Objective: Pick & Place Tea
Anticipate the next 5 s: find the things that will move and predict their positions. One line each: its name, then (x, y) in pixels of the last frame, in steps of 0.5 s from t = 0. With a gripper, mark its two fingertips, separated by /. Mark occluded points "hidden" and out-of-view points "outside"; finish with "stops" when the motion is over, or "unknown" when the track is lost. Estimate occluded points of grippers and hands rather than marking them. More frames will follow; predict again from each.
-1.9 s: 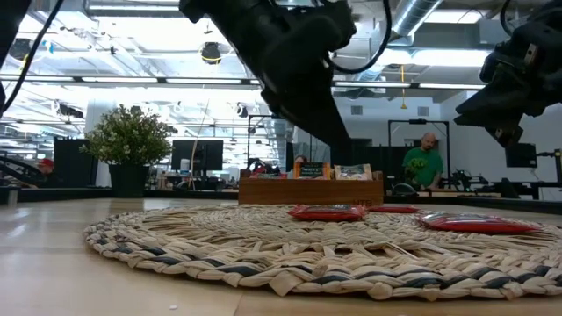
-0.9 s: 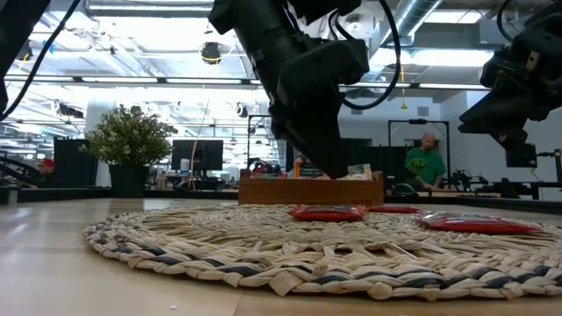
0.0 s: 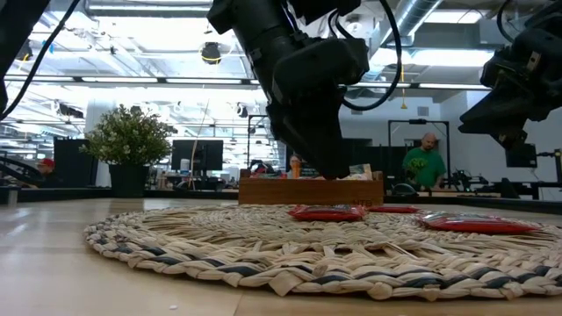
red tea packet: (327, 212) (327, 212) (327, 213) (326, 212) (324, 212) (326, 210) (328, 205) (329, 195) (309, 145) (289, 136) (270, 139)
robot's left gripper: (336, 176)/(346, 173) (322, 195)/(332, 197) (319, 200)/(329, 202) (331, 185)/(341, 184) (312, 215)/(317, 220) (309, 217)/(315, 220) (311, 213)/(312, 214) (330, 175)/(330, 175) (316, 116)/(316, 116) (288, 106)/(288, 106) (277, 121)/(277, 121)

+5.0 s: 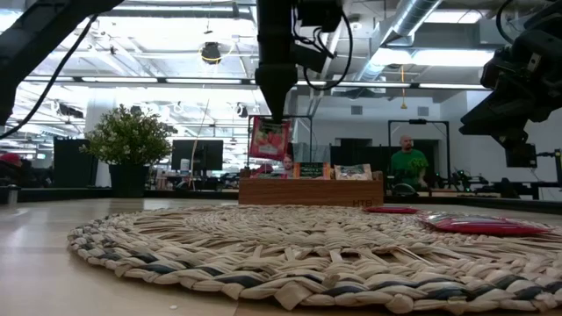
red tea packet: (270, 139) (270, 154) (270, 170) (269, 180) (268, 182) stops
robot's left gripper: (277, 121)/(277, 121) (277, 134)/(277, 134) (275, 155)/(275, 155) (273, 165)/(273, 165) (274, 166)/(274, 166) (274, 166)/(274, 166) (272, 165)/(270, 168) (260, 131)/(259, 136) (268, 79)/(274, 74) (221, 110)/(229, 104) (168, 106)/(173, 98)
robot's right gripper: (462, 126)/(460, 134) (462, 126)/(460, 134) (462, 126)/(460, 134) (462, 126)/(460, 134) (461, 126)/(460, 134) (462, 126)/(460, 134) (462, 126)/(460, 134) (454, 112)/(452, 120) (459, 88)/(454, 98) (440, 126)/(434, 131) (385, 168)/(381, 171)

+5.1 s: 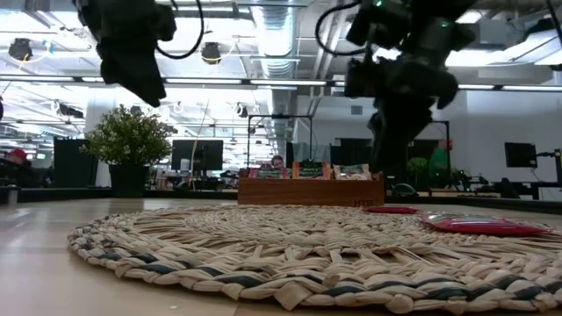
red tea packet: (391, 210) (389, 209) (387, 209) (385, 208) (353, 154) (320, 100) (298, 66) (293, 58) (288, 50) stops
red tea packet: (484, 225) (474, 226) (465, 226) (456, 227) stops
round woven placemat: (335, 250) (324, 251) (314, 252) (304, 253) (306, 253) stops
robot's left gripper: (160, 106)/(165, 98) (146, 105)/(149, 97) (147, 105)/(149, 97) (149, 103)/(151, 95) (159, 96)/(161, 86) (224, 48)/(224, 23) (258, 22)/outside (260, 37)/(266, 10) (274, 38)/(282, 10) (280, 43)/(290, 17) (280, 40)/(284, 30)
robot's right gripper: (378, 168)/(373, 172) (395, 209)/(392, 209) (395, 212)/(393, 212) (392, 218)/(390, 218) (392, 191)/(392, 192) (335, 124)/(335, 124) (295, 60)/(295, 60) (287, 48)/(287, 48) (285, 46)/(285, 46) (288, 49)/(288, 49) (288, 49)/(288, 49)

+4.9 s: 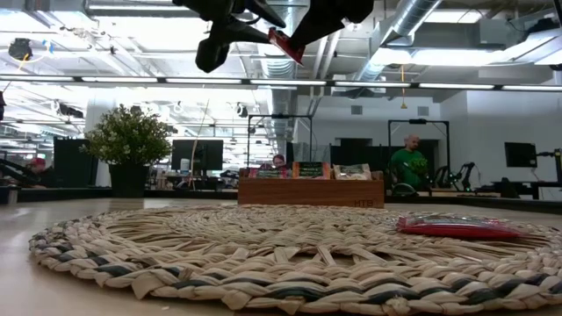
red tea packet: (286, 47) (285, 48) (270, 76) (267, 116) (270, 148) (274, 167) (274, 167) (273, 170) (270, 176) (266, 176) (264, 176)
robot's left gripper: (280, 40)/(285, 26) (281, 37)/(281, 36) (269, 60)/(269, 60) (260, 97)/(260, 97) (272, 143)/(272, 143) (273, 149)/(273, 149) (272, 150)/(273, 150) (277, 156)/(277, 156) (272, 160)/(272, 160) (271, 158)/(272, 159) (264, 155)/(266, 158)
robot's right gripper: (288, 49)/(288, 49) (287, 48)/(287, 48) (317, 76)/(315, 73) (366, 107)/(364, 103) (368, 100)/(366, 98) (364, 99)/(362, 97) (362, 98)/(360, 96) (356, 96)/(355, 94) stops

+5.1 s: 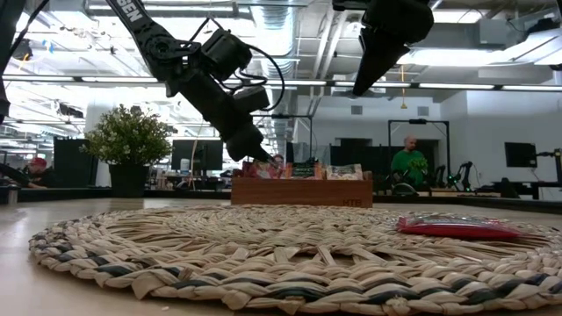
red tea packet: (459, 227) (459, 227) (459, 227) (459, 227) (459, 227) (459, 227) (459, 227) (459, 227) (459, 227) (450, 227) (445, 224)
robot's left gripper: (265, 155)/(267, 158) (263, 155)/(264, 160) (257, 161)/(258, 166) (256, 158)/(258, 166) (250, 119)/(255, 130) (215, 81)/(221, 74) (175, 108)/(183, 96) (158, 108)/(159, 99) (138, 107)/(134, 94) (136, 112)/(131, 101) (135, 113)/(130, 102)
robot's right gripper: (356, 96)/(355, 94) (354, 97)/(354, 96) (354, 96)/(354, 95) (354, 96)/(354, 96) (356, 97)/(355, 96) (408, 73)/(396, 81) (475, 47)/(446, 62) (431, 139)/(417, 147) (437, 185)/(428, 188) (433, 218)/(426, 216) (428, 229)/(422, 227)

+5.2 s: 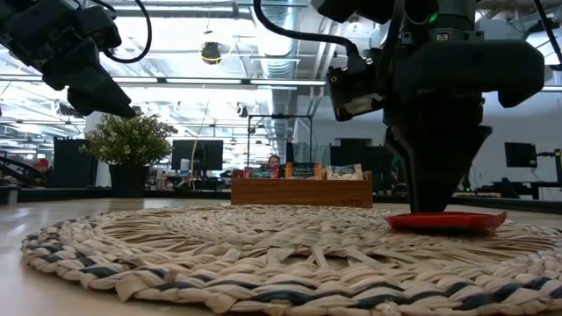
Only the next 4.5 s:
red tea packet: (446, 221) (440, 195) (348, 82) (263, 26) (255, 26) (248, 27) (245, 34) (241, 55) (254, 75) (268, 131)
round woven placemat: (304, 255) (315, 255) stops
robot's left gripper: (135, 113)/(130, 102) (144, 98)/(138, 84) (163, 32)/(153, 3) (195, 10)/outside (233, 10)/outside (241, 31)/(249, 7) (244, 23)/(244, 23) (236, 45)/(236, 45) (245, 65)/(245, 65) (262, 119)/(262, 119)
robot's right gripper: (427, 229)/(422, 227) (427, 217)/(427, 217) (331, 79)/(331, 79) (258, 21)/(258, 21) (250, 22)/(250, 22) (250, 22)/(250, 22) (249, 22)/(249, 22) (275, 28)/(276, 27) (367, 33)/(367, 32) (420, 18)/(421, 21)

